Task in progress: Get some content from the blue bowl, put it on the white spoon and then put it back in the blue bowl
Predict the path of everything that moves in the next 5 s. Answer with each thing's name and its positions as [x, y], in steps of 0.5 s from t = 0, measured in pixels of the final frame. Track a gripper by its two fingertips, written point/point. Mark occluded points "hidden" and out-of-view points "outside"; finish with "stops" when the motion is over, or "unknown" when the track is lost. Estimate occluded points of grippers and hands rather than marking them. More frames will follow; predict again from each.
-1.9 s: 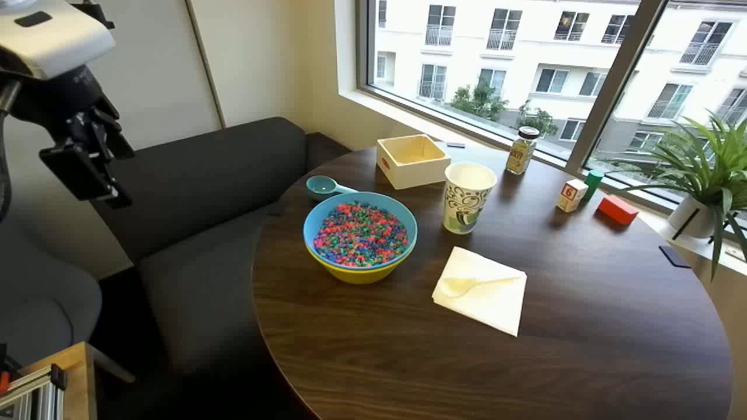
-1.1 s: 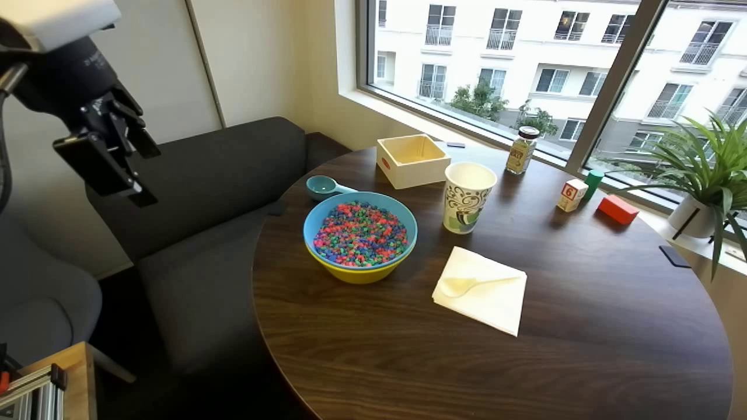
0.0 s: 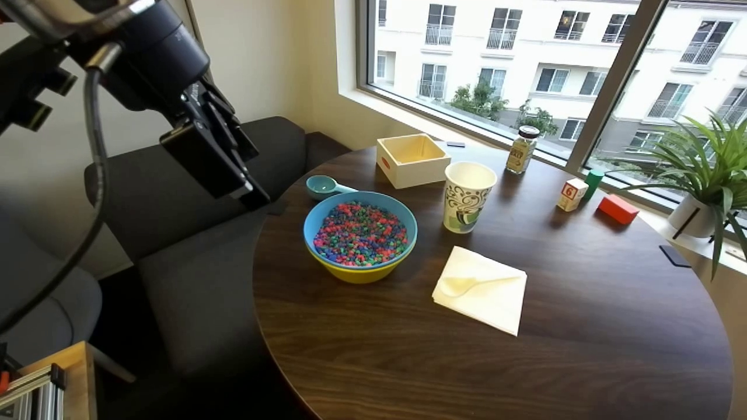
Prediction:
gripper: [261, 203]/[251, 159] [326, 201]/[299, 159] [353, 207]/[319, 170] [361, 233]/[327, 200] [381, 242]/[347, 212] [377, 240]/[363, 228] [379, 244]/[363, 230] [373, 241]/[369, 238] [378, 232]/[375, 229] [385, 223]/[381, 220] [385, 223]/[380, 219]

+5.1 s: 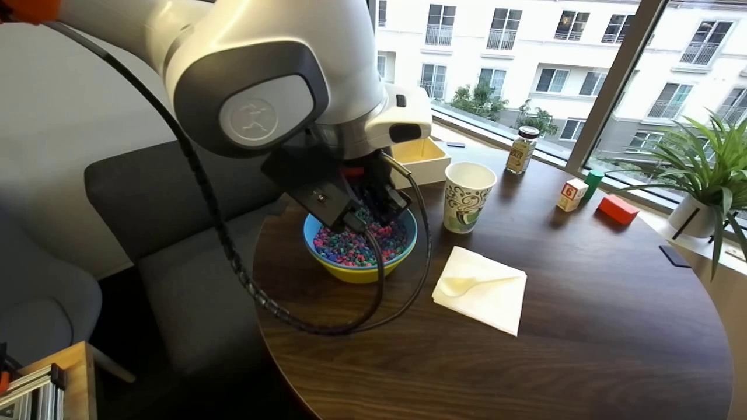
gripper: [386, 223]/[380, 219] [384, 222]/[382, 221] [388, 235]/[368, 220] [375, 235]/[374, 235] [383, 244]/[365, 230] [377, 240]/[373, 237] [385, 224]/[383, 222] [402, 209]/[400, 208] [419, 230]/[416, 228] [460, 270]/[457, 267] [459, 276]/[457, 274]

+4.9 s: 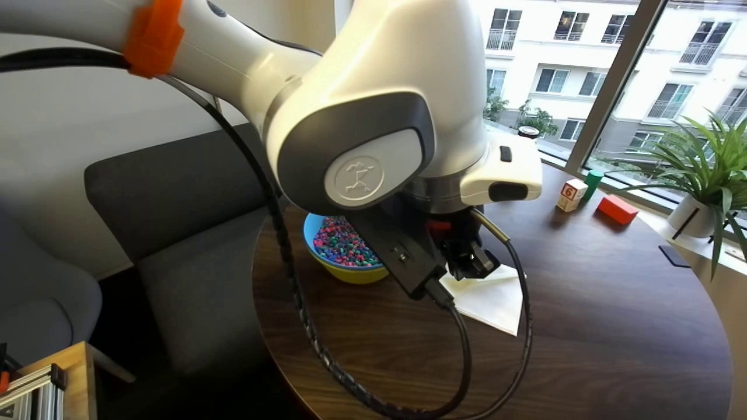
white plastic spoon: [472, 284] [472, 284] [472, 284] [472, 284] [472, 284] hidden hidden hidden [476, 280] [483, 262] [440, 218]
small red beads: hidden hidden hidden [455, 285] [454, 288] hidden hidden hidden [461, 289] [468, 272] [426, 227]
gripper: [460, 275]/[458, 272] [458, 277]/[455, 275] [459, 277]/[456, 274] [461, 281]/[451, 270] [470, 285]/[447, 261] [500, 289]/[461, 250] [504, 295]/[468, 258] [496, 287]/[482, 272] [495, 279]/[490, 273] [507, 256]/[501, 251] [482, 194]/[476, 189]

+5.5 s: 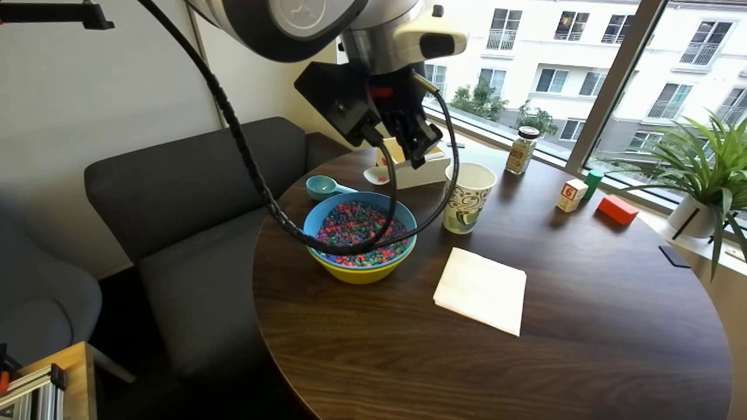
white plastic spoon: [394, 170] [367, 173] [370, 168] [369, 158] [366, 138] hidden hidden hidden hidden hidden hidden
small red beads: [382, 178] [354, 184] hidden hidden hidden hidden hidden hidden hidden hidden hidden
gripper: [419, 165]/[414, 161] [390, 167]/[386, 163] [389, 164]/[383, 159] [386, 148]/[379, 143] [386, 121]/[379, 116] [384, 110]/[376, 105] [380, 109]/[372, 104] [387, 113]/[380, 107] [382, 103]/[375, 97] [384, 114]/[378, 108] [404, 130]/[398, 123]

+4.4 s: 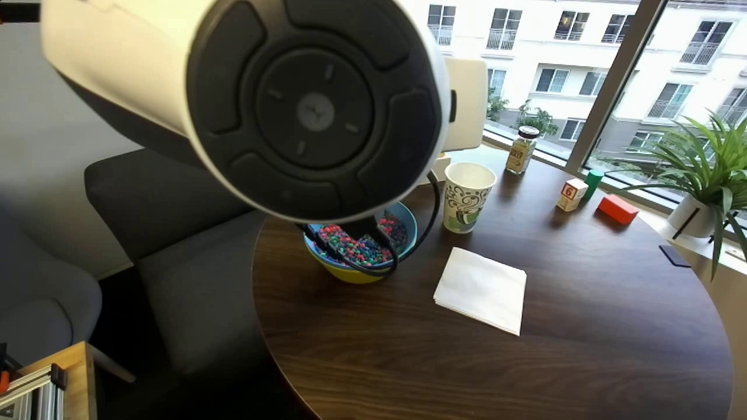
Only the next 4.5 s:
white plastic spoon: hidden hidden [384, 179] [410, 215] [435, 249] [458, 272] [469, 282] stops
gripper: [384, 111]/[377, 104] [400, 124]/[394, 118] [408, 170]/[402, 163] [429, 212]/[424, 206] [456, 247]/[450, 240] [481, 271]/[475, 264] [484, 274]/[478, 269] [501, 279]/[477, 258] [522, 265]/[479, 225] [512, 250]/[479, 209]

